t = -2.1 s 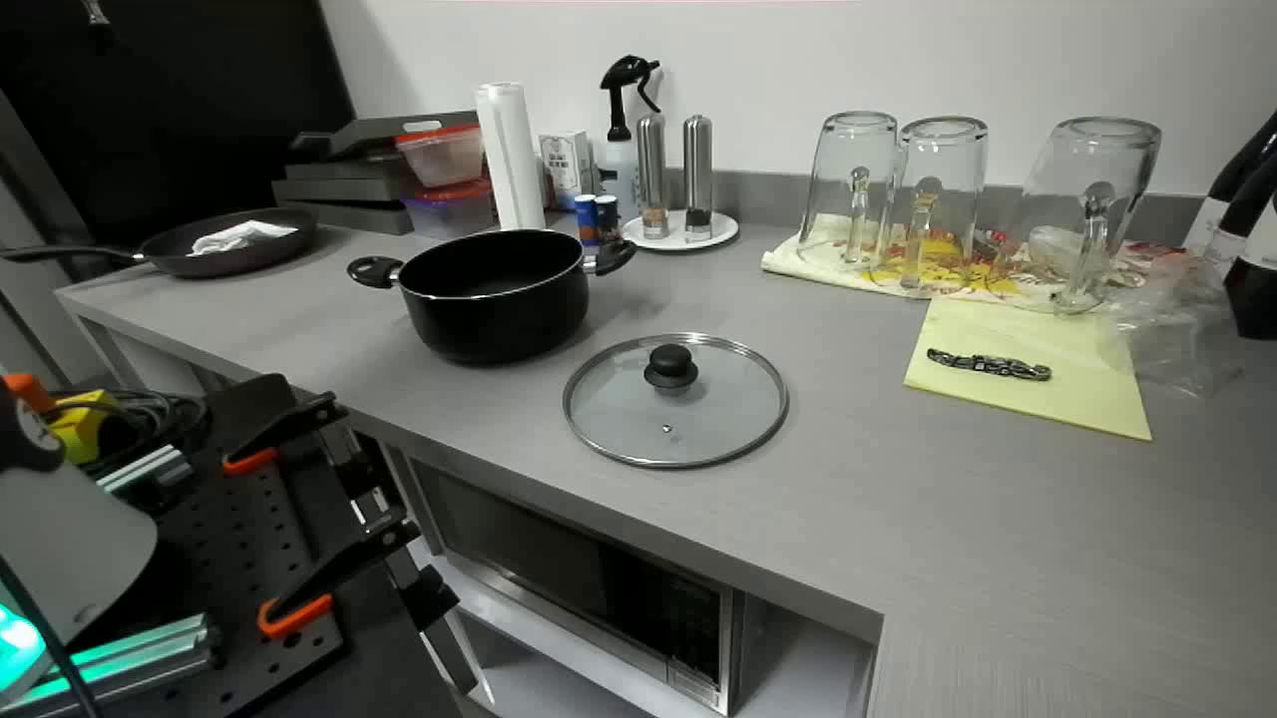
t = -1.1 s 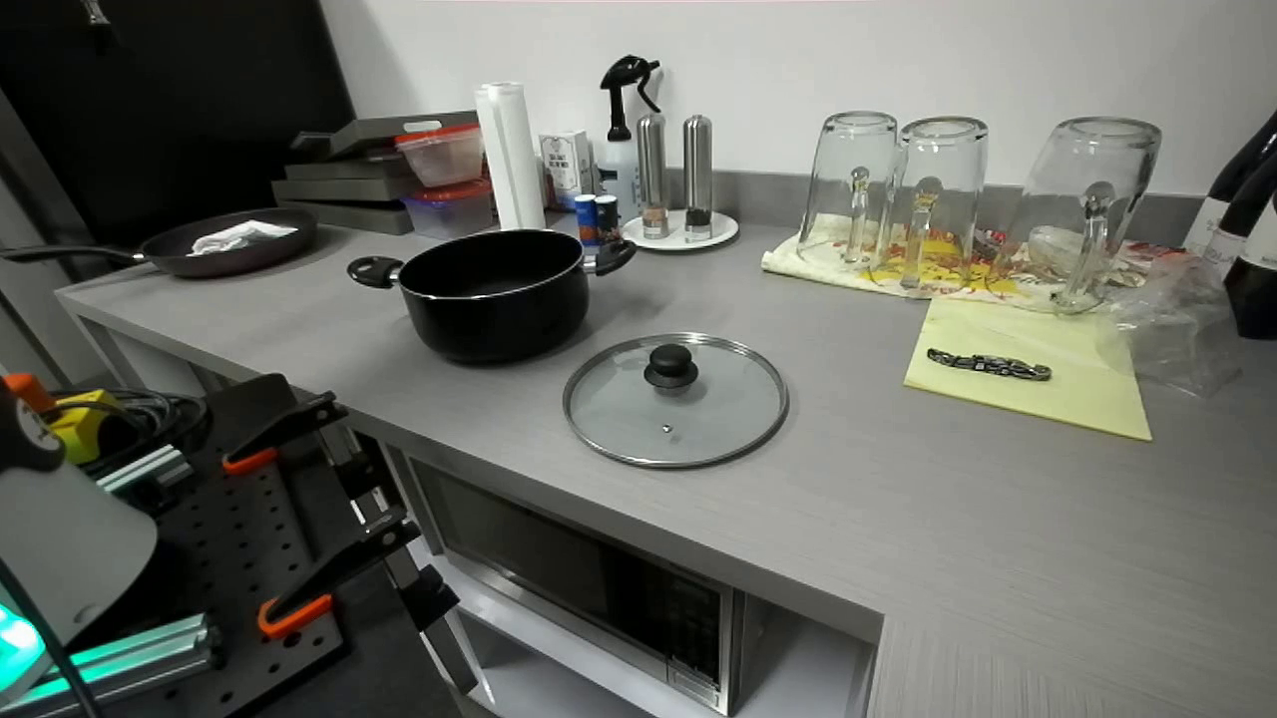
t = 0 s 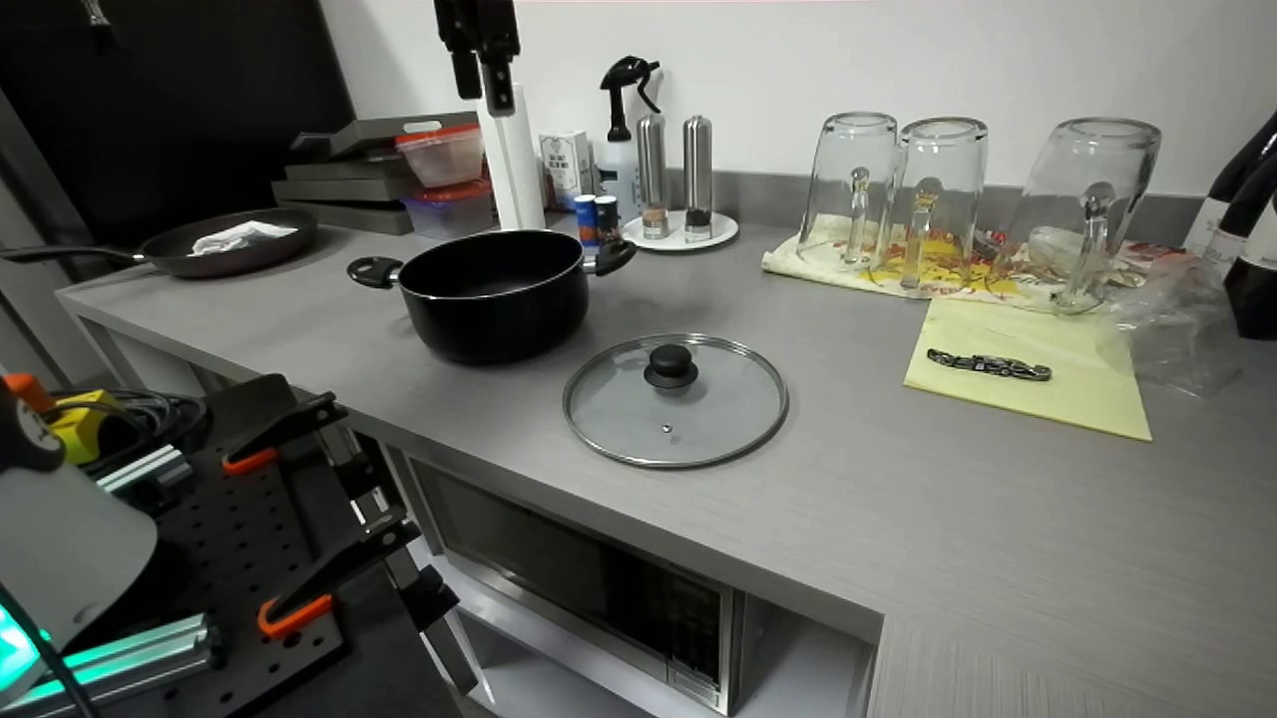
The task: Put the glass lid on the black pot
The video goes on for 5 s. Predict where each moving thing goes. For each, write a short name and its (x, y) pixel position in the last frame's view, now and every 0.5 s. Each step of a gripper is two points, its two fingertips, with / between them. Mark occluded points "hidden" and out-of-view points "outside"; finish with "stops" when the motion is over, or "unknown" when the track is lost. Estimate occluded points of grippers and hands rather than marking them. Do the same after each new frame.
glass lid with black knob: (676, 399) (676, 399) (676, 399) (676, 399) (676, 399) (676, 399) (677, 398) (678, 372) (678, 319) (678, 266) (610, 212)
gripper: (505, 116)/(475, 101) (588, 204)/(570, 177) (643, 286)/(635, 251) (662, 346)/(659, 308) (664, 365)/(662, 327) (671, 383)/(672, 344) (680, 381)/(681, 358) (682, 378)/(683, 357) (714, 336)/(713, 315) (702, 247)/(695, 230) (619, 172)/(609, 163)

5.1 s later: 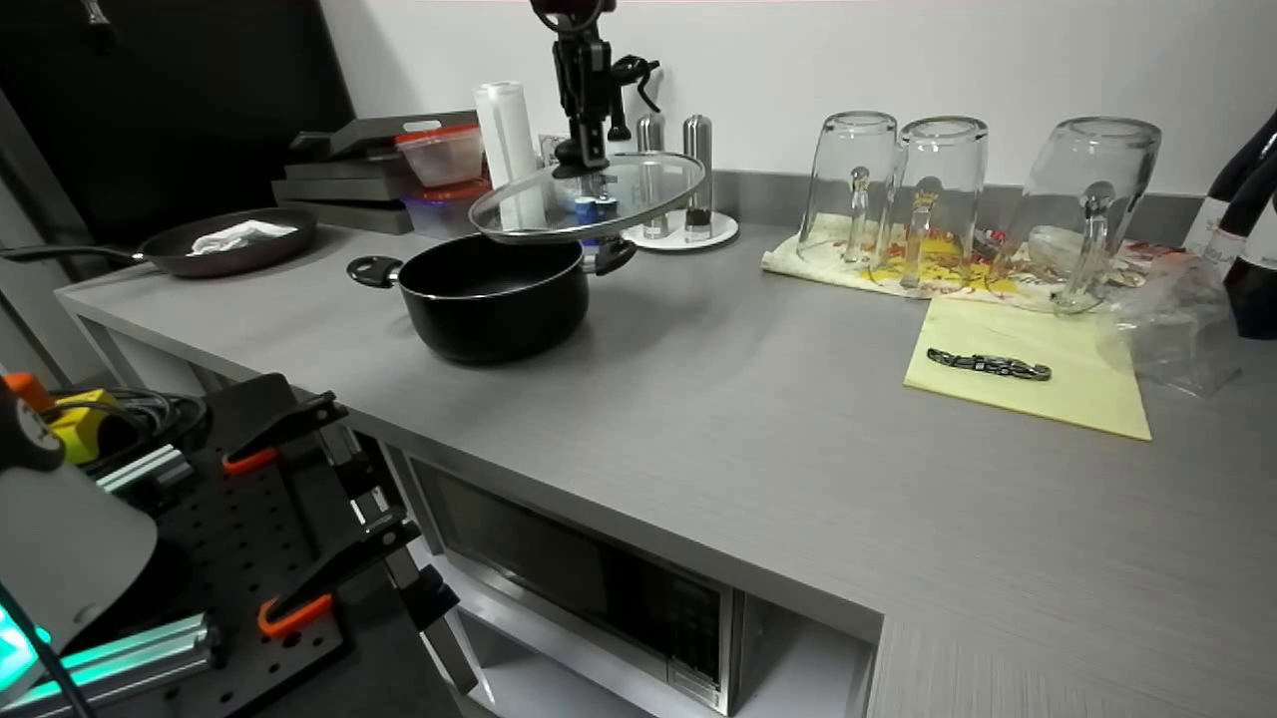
glass lid with black knob: (587, 197) (531, 210) (488, 224) (481, 240) (484, 248) (488, 249) (494, 249) (494, 253) (488, 258) stops
gripper: (597, 166)/(586, 158) (536, 177)/(523, 172) (502, 193)/(486, 191) (496, 212)/(478, 210) (499, 219)/(480, 217) (502, 222)/(483, 220) (511, 223)/(492, 221) (512, 225)/(493, 223) (504, 232)/(485, 230) stops

